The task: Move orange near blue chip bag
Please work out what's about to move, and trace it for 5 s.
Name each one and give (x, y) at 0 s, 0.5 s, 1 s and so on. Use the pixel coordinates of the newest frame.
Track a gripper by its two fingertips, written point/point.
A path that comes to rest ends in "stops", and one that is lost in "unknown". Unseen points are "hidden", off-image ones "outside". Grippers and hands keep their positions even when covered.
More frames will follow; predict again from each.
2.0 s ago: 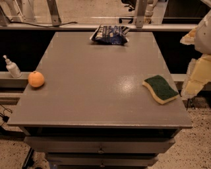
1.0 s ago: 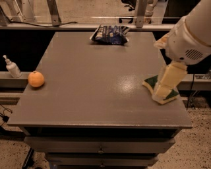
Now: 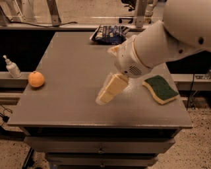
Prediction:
orange: (36, 79) (36, 79) (36, 79) (36, 79) (36, 79) (36, 79) (36, 79) (36, 78) (38, 77) (45, 73) (62, 62)
robot gripper: (100, 102)/(108, 51) (98, 100)/(108, 48) (84, 97)/(97, 48) (66, 93)/(80, 49) (47, 89)/(64, 50) (36, 92)/(54, 55) (27, 94)/(46, 59) (25, 88)/(39, 66) (28, 84)/(38, 69) (37, 80)/(46, 65) (55, 70)/(63, 55)

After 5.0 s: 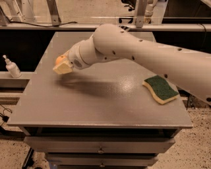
orange: (62, 62) (66, 62) (81, 60) (102, 57) (123, 55) (124, 53) (127, 49) (132, 46) (133, 44) (131, 44) (128, 43)
robot gripper: (55, 70)/(63, 55) (58, 69)/(67, 55) (73, 67)/(82, 53) (93, 64)/(102, 51) (113, 62)/(122, 49) (114, 59)/(123, 47) (118, 53)/(127, 43) (124, 51)/(132, 41) (125, 48)/(133, 39) (122, 47)/(131, 39) (120, 47)/(128, 39)

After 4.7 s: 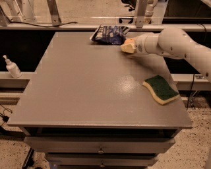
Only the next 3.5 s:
robot gripper: (122, 47)/(130, 39) (120, 47)/(128, 39) (119, 46)/(127, 38) (117, 47)/(128, 37) (114, 50)/(130, 34) (113, 51)/(134, 33) (116, 50)/(139, 31) (128, 52)/(155, 29)

